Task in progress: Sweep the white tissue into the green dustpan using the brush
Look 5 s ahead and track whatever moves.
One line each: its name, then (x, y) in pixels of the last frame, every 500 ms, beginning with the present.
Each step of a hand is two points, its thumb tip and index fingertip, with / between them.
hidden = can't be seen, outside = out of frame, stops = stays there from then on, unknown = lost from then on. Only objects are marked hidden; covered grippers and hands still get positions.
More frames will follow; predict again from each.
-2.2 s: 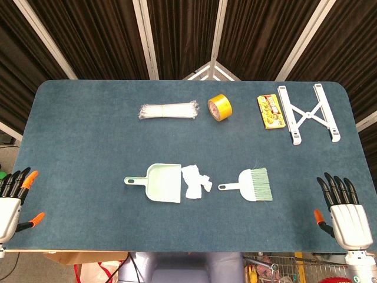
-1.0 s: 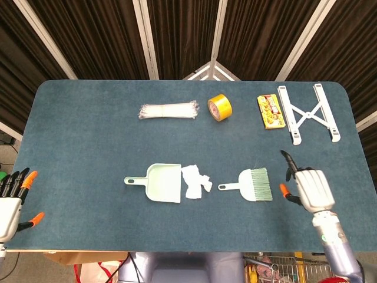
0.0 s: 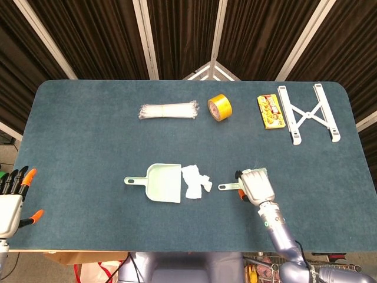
green hand brush: (249, 185) (249, 185) (249, 185) (249, 185) (248, 185) (243, 186) (240, 182) (239, 178) stops
left robot hand: (42, 210)/(35, 170) (42, 210)/(35, 169) (43, 210)/(35, 169) (43, 210)/(35, 168) (43, 209)/(35, 168) (44, 210)/(36, 169) (48, 210)/(42, 168) (59, 202)/(57, 160) (78, 187)/(79, 154) (103, 183)/(105, 162) (121, 186)/(124, 169)
right robot hand: (240, 190)/(237, 177) (237, 190)/(234, 178) (236, 191)/(233, 180) (235, 191)/(233, 182) (234, 191)/(233, 182) (232, 188)/(231, 180) (232, 184)/(231, 175) (231, 179)/(231, 169) stops

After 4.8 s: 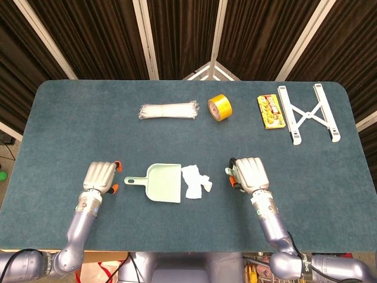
green dustpan: (157, 183) (157, 183) (158, 183) (160, 185) (159, 184) (161, 180) (166, 179) (170, 182) stops
green hand brush: (239, 177) (240, 177) (241, 178) (241, 178) (240, 179) (240, 178) (239, 177) (225, 183) (206, 187) (221, 170) (219, 179)
left robot hand: (117, 186)/(120, 169) (128, 186)/(131, 170) (133, 187)/(136, 174) (137, 187)/(140, 176) (136, 186)/(138, 175) (138, 183)/(140, 173) (143, 183)/(145, 173) (148, 185)/(150, 175) stops
right robot hand: (232, 176)/(232, 167) (232, 177)/(232, 167) (233, 176)/(232, 167) (233, 176)/(232, 168) (233, 176)/(232, 169) (231, 172)/(230, 166) (230, 170)/(230, 165) (216, 176)/(216, 169) (196, 182)/(196, 173) (212, 163)/(211, 156) (211, 173)/(211, 166)

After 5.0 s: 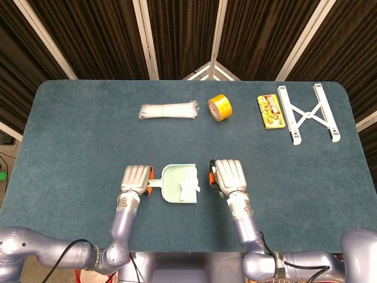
green dustpan: (173, 183) (180, 185) (182, 186) (181, 186) (178, 187) stops
green hand brush: (219, 179) (203, 184) (200, 180) (223, 172) (225, 177) (227, 177) (233, 171) (258, 160) (280, 156) (284, 165) (271, 176)
left robot hand: (150, 187)/(151, 177) (157, 189)/(159, 179) (160, 189)/(161, 179) (158, 190)/(160, 180) (156, 190)/(158, 180) (155, 193)/(158, 165) (154, 190)/(157, 151) (140, 182)/(141, 140) (110, 186)/(106, 142) (95, 192)/(89, 148) (89, 198)/(83, 155)
right robot hand: (211, 173)/(211, 166) (194, 177)/(194, 169) (190, 173)/(190, 166) (216, 164)/(215, 157) (218, 170)/(217, 163) (220, 169)/(219, 162) (225, 163)/(225, 156) (251, 153)/(251, 146) (273, 150)/(273, 143) (278, 158)/(279, 144) (266, 173)/(269, 141)

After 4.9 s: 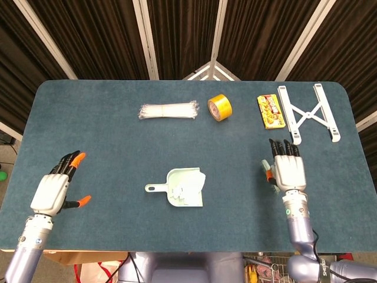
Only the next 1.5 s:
green hand brush: (272, 176) (268, 177) (250, 184) (249, 185)
left robot hand: (90, 197)/(84, 154) (86, 200)/(80, 157) (87, 201)/(80, 157) (82, 202)/(76, 159)
right robot hand: (268, 171)/(270, 140) (261, 180)/(265, 144) (252, 171)/(256, 130) (274, 173)/(279, 135)

